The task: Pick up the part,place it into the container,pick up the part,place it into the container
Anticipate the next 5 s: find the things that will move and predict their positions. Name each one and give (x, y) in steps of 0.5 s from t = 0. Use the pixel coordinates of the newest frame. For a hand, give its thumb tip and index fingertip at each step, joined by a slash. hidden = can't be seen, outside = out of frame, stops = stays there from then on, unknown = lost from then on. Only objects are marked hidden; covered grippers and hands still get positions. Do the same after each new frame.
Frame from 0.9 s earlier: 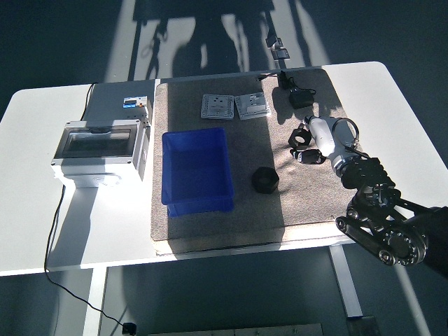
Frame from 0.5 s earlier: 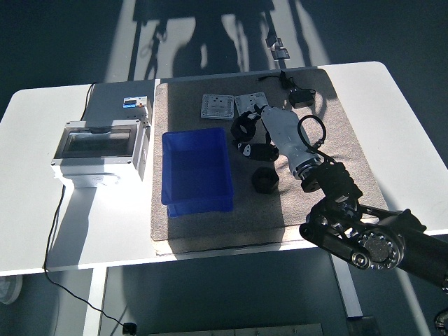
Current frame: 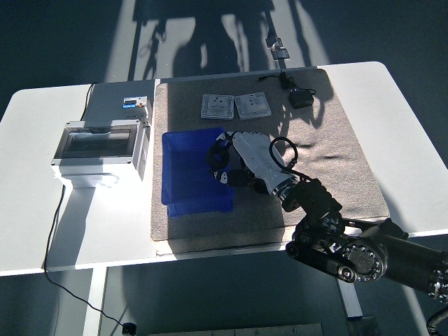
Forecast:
black hex nut: (218, 158) (198, 162) (210, 183) stops
black hex nut: (265, 180) hidden (265, 180) (265, 180) (265, 180) (264, 179) (244, 151) (207, 136) (184, 153) (201, 165) (210, 168)
five-fingered robot hand: (213, 172)/(218, 141) (197, 178)/(194, 148) (207, 190)/(201, 156) (238, 173)/(246, 135) (258, 194)/(262, 155) (266, 195)/(264, 164) (247, 168)/(244, 136) (212, 155)/(206, 119) (191, 171)/(181, 134) (206, 182)/(200, 146) (210, 181)/(214, 139)

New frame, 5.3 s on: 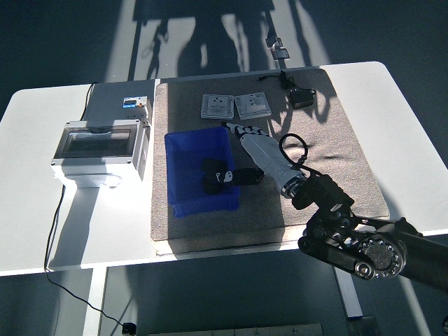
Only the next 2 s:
five-fingered robot hand: (214, 176)/(223, 124) (294, 144)/(324, 111) (356, 122)/(375, 110) (387, 112)/(386, 114) (360, 112)/(347, 121)

